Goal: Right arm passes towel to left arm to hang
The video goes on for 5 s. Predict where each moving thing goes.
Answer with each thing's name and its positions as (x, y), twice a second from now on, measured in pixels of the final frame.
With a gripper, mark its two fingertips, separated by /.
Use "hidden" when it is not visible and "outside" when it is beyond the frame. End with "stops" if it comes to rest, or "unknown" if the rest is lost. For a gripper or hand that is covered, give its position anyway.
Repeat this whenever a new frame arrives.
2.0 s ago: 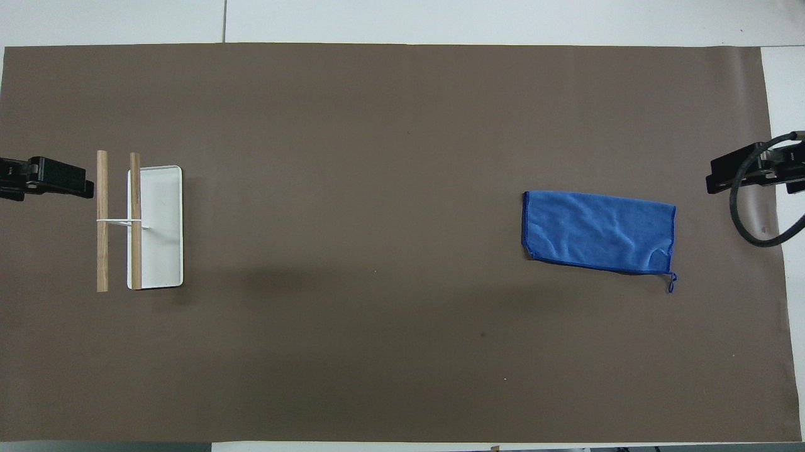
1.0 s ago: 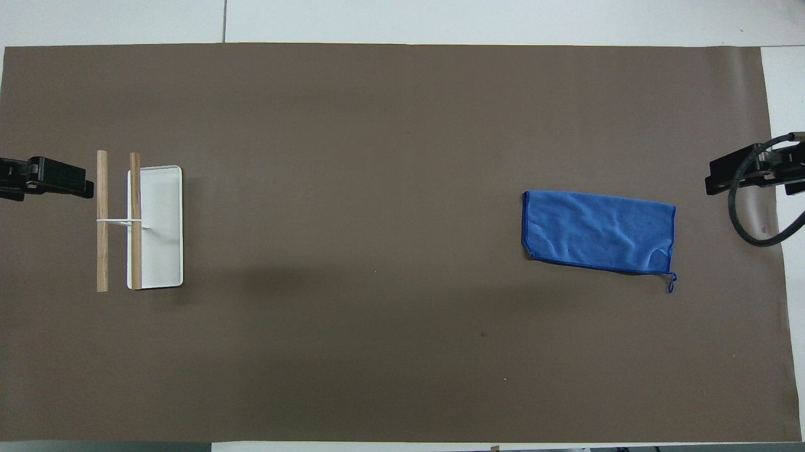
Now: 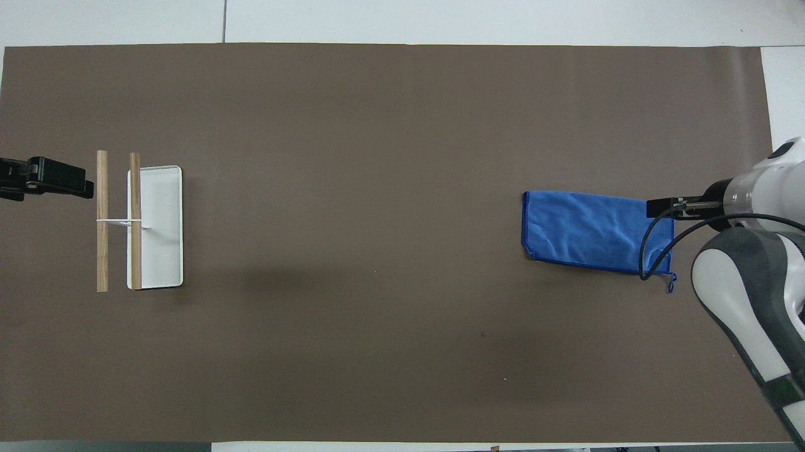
blue towel: (599, 232) (599, 232) (599, 232) (599, 231) (600, 225) (577, 195) (457, 176) (362, 170) (310, 171) (292, 168) (286, 170)
robot's left gripper: (86, 187)/(21, 191) (86, 187)/(21, 191) (86, 187)/(21, 191) (86, 187)/(21, 191) (86, 187)/(21, 191) (86, 187)/(21, 191) (89, 188)/(23, 191) (150, 185)/(90, 205) (232, 167)/(201, 218) (261, 163)/(257, 224) (258, 157)/(266, 217)
robot's right gripper: (700, 211)/(648, 211) (658, 217)/(612, 219) (649, 226)/(604, 227) (631, 229)/(606, 229) (626, 217)/(623, 217) (583, 192)/(581, 191) (456, 166)/(454, 164) (375, 143)/(374, 140) (313, 140)/(313, 136) (306, 142)/(306, 138) (295, 149)/(295, 145)

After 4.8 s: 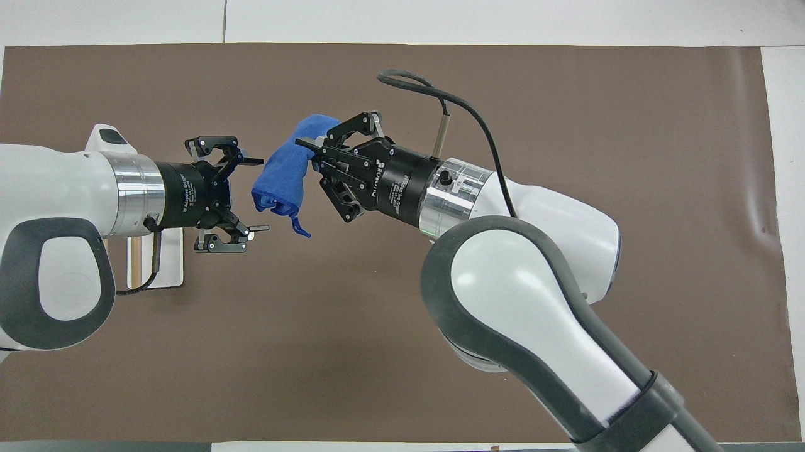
blue towel: (288, 169) (283, 170) (287, 160) (295, 153) (280, 159) (242, 168) (192, 183) (113, 194) (101, 201) (102, 204) (115, 204)
robot's left gripper: (259, 160)/(264, 221) (267, 154)/(276, 211) (273, 166)/(274, 173) (256, 154)/(257, 156) (251, 144)/(251, 146) (204, 138)/(204, 140) (126, 148)/(126, 150) (31, 167)/(31, 170) outside outside/(0, 195) (10, 196)/(12, 209)
robot's right gripper: (299, 146)/(299, 142) (295, 149)/(295, 145) (308, 132)/(309, 128) (315, 128)/(316, 121) (362, 141)/(360, 89) (467, 140)/(438, 107) (600, 176)/(552, 172) (692, 178)/(629, 179) (780, 192)/(706, 188) (777, 203)/(703, 197) (780, 201)/(706, 198)

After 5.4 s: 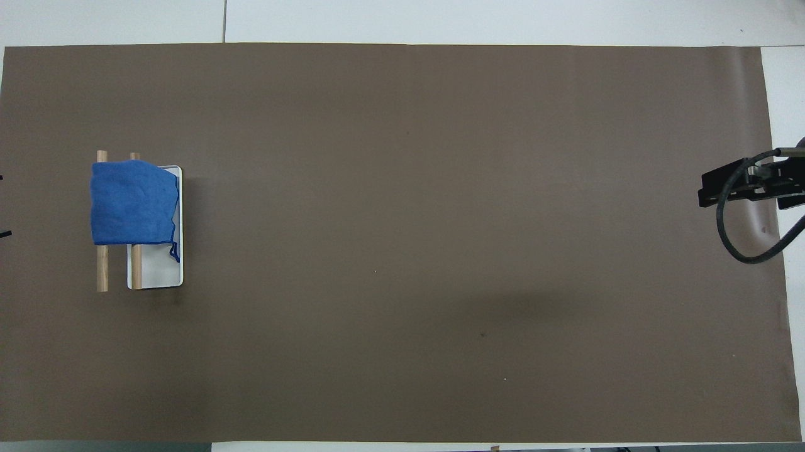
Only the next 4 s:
robot's left gripper: outside/(2, 226) outside (78, 148)/(32, 183) (115, 150)/(55, 166) (77, 180)/(8, 185) (81, 194)/(13, 198) stops
robot's right gripper: (780, 201)/(705, 199) (779, 201)/(705, 199) (779, 201)/(705, 199) (779, 201)/(705, 199) (779, 201)/(705, 199) (779, 201)/(705, 199) (779, 201)/(705, 199) (779, 201)/(705, 199) (799, 202)/(725, 197)

